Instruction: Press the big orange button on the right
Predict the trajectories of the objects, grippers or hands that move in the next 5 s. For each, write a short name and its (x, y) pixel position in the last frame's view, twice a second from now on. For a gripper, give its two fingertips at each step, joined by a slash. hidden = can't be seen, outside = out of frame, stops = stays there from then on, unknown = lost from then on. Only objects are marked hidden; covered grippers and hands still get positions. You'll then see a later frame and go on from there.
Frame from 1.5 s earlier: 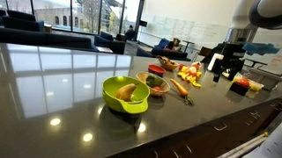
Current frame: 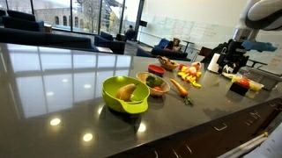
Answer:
gripper: (233, 74)/(220, 73) (244, 68)/(232, 67) (256, 65)/(243, 64) (257, 64)/(250, 63) (254, 66)/(254, 66) (252, 71)/(252, 71) (252, 74)/(252, 74) (254, 75)/(254, 75) (253, 74)/(253, 74) (254, 72)/(254, 72) (254, 71)/(254, 71)

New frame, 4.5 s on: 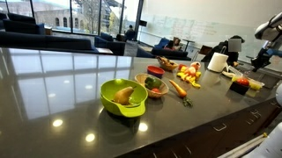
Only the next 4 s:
gripper: (254, 72)/(254, 72) (254, 71)/(254, 71) (253, 73)/(253, 73) (247, 77)/(247, 77) (246, 79)/(246, 79) (244, 75)/(244, 75) (241, 69)/(241, 69) (230, 69)/(230, 69) (216, 74)/(215, 74)

